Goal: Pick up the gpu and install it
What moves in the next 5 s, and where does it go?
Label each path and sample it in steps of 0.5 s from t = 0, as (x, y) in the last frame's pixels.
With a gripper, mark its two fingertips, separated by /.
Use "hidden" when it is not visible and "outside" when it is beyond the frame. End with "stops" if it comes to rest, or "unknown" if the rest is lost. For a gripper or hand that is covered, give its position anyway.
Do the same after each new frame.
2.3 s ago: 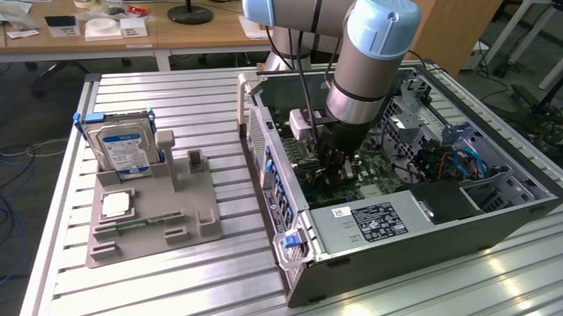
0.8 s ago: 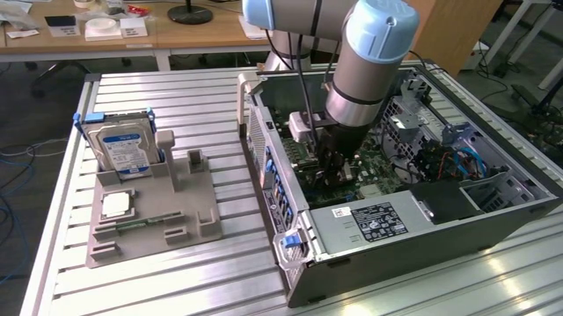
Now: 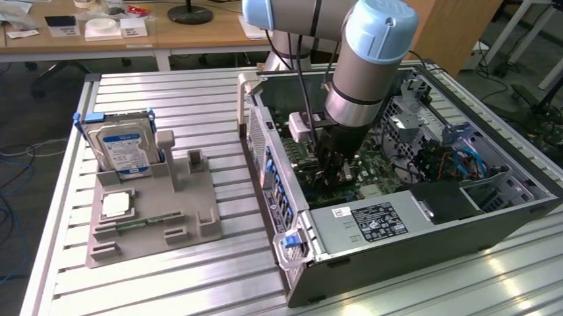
gripper: (320, 181)/(323, 188) (320, 181)/(323, 188) (320, 181)/(323, 188) (320, 181)/(323, 188) (320, 180)/(324, 189) (318, 175)/(326, 193) (317, 170)/(328, 195) (318, 162)/(331, 192) (320, 156)/(334, 186) (322, 150)/(336, 180) (322, 153)/(335, 178)

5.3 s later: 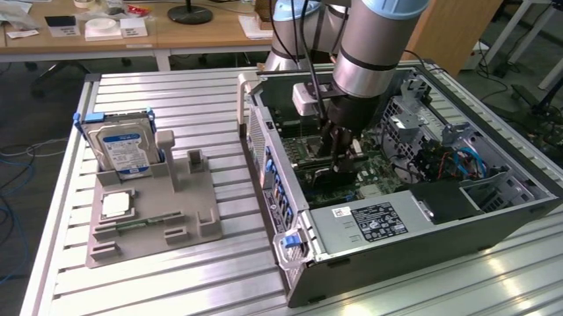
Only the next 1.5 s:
gripper: (323, 156)/(333, 177) (325, 161)/(331, 173) (326, 164)/(329, 170) (328, 167)/(328, 167)

